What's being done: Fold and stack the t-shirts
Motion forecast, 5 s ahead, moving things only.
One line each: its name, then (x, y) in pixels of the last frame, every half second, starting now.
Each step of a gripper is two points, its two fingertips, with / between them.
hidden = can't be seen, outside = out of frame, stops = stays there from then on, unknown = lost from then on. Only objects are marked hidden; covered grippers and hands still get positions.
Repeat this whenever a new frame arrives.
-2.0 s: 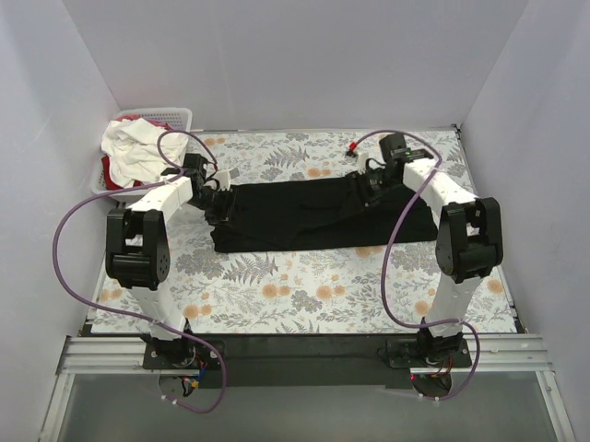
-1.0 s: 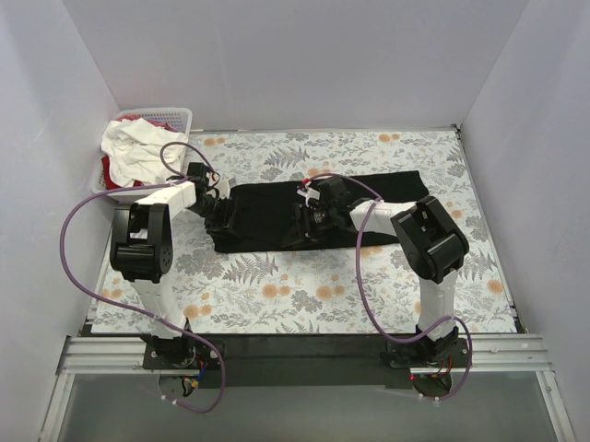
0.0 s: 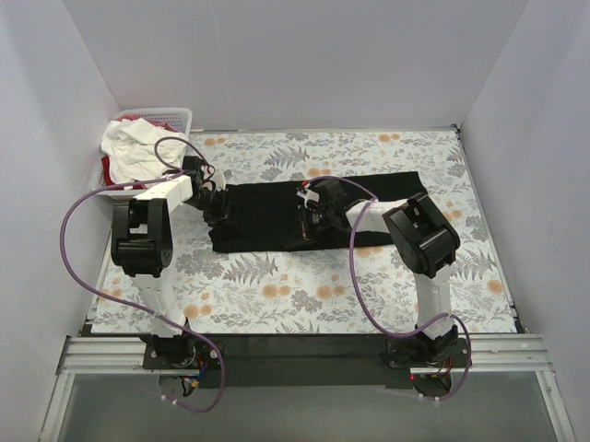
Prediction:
black t-shirt: (323, 213) (323, 213) (323, 213) (323, 213) (323, 213) (323, 213) (323, 213) (324, 215) (316, 217) (310, 224) (306, 241)
robot's left gripper: (241, 229)/(246, 224) (244, 223)/(244, 223) (248, 201)/(248, 201) (247, 215)/(247, 215) (240, 230)/(243, 226) (249, 214)/(253, 211) (259, 230)/(263, 227) (257, 220)/(261, 218) (252, 168)/(261, 163) (262, 177)/(270, 172) (262, 187)/(269, 183)
robot's right gripper: (284, 245)/(286, 245) (287, 235)/(287, 235) (292, 216)/(292, 216) (294, 219)/(294, 219) (294, 236)/(298, 236) (341, 186)/(349, 182) (379, 187)/(383, 185) (388, 204)/(392, 201) (365, 250)/(368, 246) (367, 254)/(369, 252) (329, 307)/(330, 304)

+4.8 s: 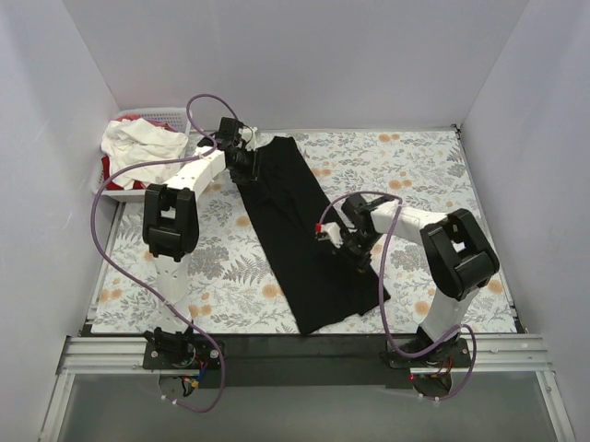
black t-shirt: (308, 238) (302, 247) (302, 239) (302, 236) (302, 236) (307, 224) (307, 219) stops
robot's left gripper: (262, 186)/(268, 182) (265, 193)/(272, 188) (291, 175)/(299, 170) (282, 156)/(286, 153) (285, 195)/(287, 194) (287, 192)/(288, 190) (279, 190)/(293, 176) (257, 149)/(277, 148) (265, 296)/(276, 311) (270, 303)/(278, 315) (273, 307)/(278, 314)
robot's right gripper: (347, 285)/(348, 283) (308, 278)/(309, 274) (335, 202)/(338, 200) (335, 187)/(337, 186) (332, 200)/(332, 200) (332, 186)/(332, 186) (325, 180)/(338, 173) (346, 130)/(369, 96) (340, 302)/(336, 274) (336, 304)/(333, 287) (334, 303)/(333, 293)

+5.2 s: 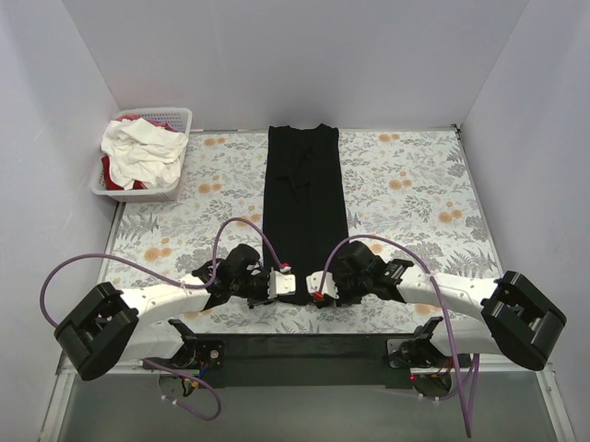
black t-shirt: (306, 218) (304, 223) (302, 208) (302, 195) (302, 189) stops
robot's left gripper: (278, 307)/(279, 308) (275, 315)/(275, 315) (274, 273)/(275, 273) (276, 221)/(276, 221) (274, 201)/(274, 201) (274, 196)/(274, 196) (267, 188)/(273, 193) (262, 200)/(267, 204) (274, 196)/(278, 196) (275, 181)/(281, 182) (263, 211)/(276, 217)
robot's right gripper: (332, 299)/(331, 296) (334, 304)/(334, 304) (330, 267)/(330, 267) (327, 219)/(327, 219) (323, 193)/(323, 193) (321, 191)/(321, 191) (323, 190)/(323, 173) (331, 201)/(332, 192) (329, 228)/(329, 223) (331, 232)/(331, 225) (333, 232)/(334, 217)

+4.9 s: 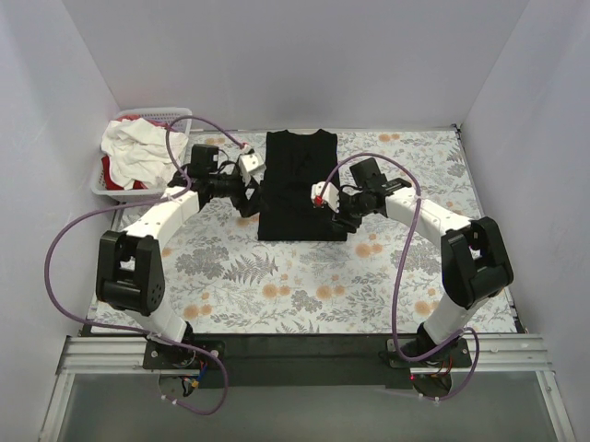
black t-shirt: (302, 187) (302, 187) (302, 187) (302, 176) (304, 193) (304, 239) (300, 236) (299, 241) stops
robot's left gripper: (262, 202)/(276, 207) (264, 237)/(278, 247) (268, 244)/(272, 248) (272, 222)/(272, 222) (269, 242)/(269, 242) (267, 233)/(267, 233) (267, 208)/(267, 208) (267, 229)/(267, 229) (267, 211)/(271, 211) (260, 198)/(266, 193) (290, 219)/(295, 210)
robot's right gripper: (333, 230)/(335, 216) (337, 245)/(337, 229) (335, 237)/(335, 233) (338, 214)/(338, 214) (344, 232)/(344, 232) (345, 234)/(345, 234) (332, 207)/(332, 207) (332, 228)/(332, 228) (331, 222)/(331, 215) (339, 191)/(347, 183) (314, 228)/(319, 227)

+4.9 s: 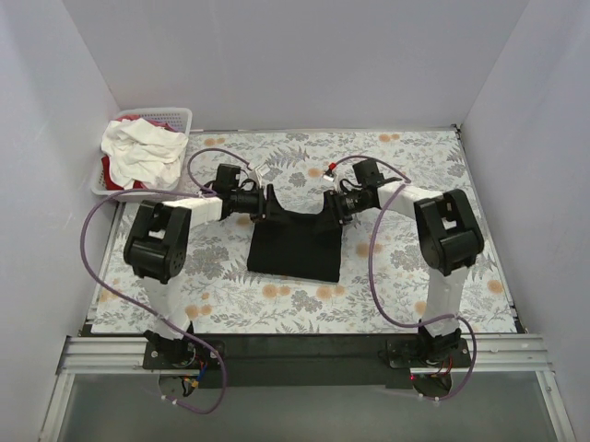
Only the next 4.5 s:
black t-shirt: (296, 244) (301, 230) (303, 226) (303, 227) (299, 227) (261, 224) (200, 250) (166, 261) (153, 258) (152, 258)
robot's left gripper: (289, 223)/(294, 214) (284, 198)/(288, 186) (296, 250)/(301, 233) (279, 242)/(283, 222) (309, 228)/(332, 213) (261, 230)/(285, 219) (203, 259)/(229, 249) (163, 275)/(191, 268) (149, 270)/(177, 263) (140, 212)/(170, 205)
robot's right gripper: (313, 230)/(319, 229) (323, 198)/(331, 198) (306, 237)/(313, 241) (313, 234)/(322, 240) (352, 196)/(372, 192) (361, 206)/(382, 202) (363, 203)/(385, 197) (363, 204)/(384, 198) (363, 204)/(385, 198) (363, 200)/(385, 194)

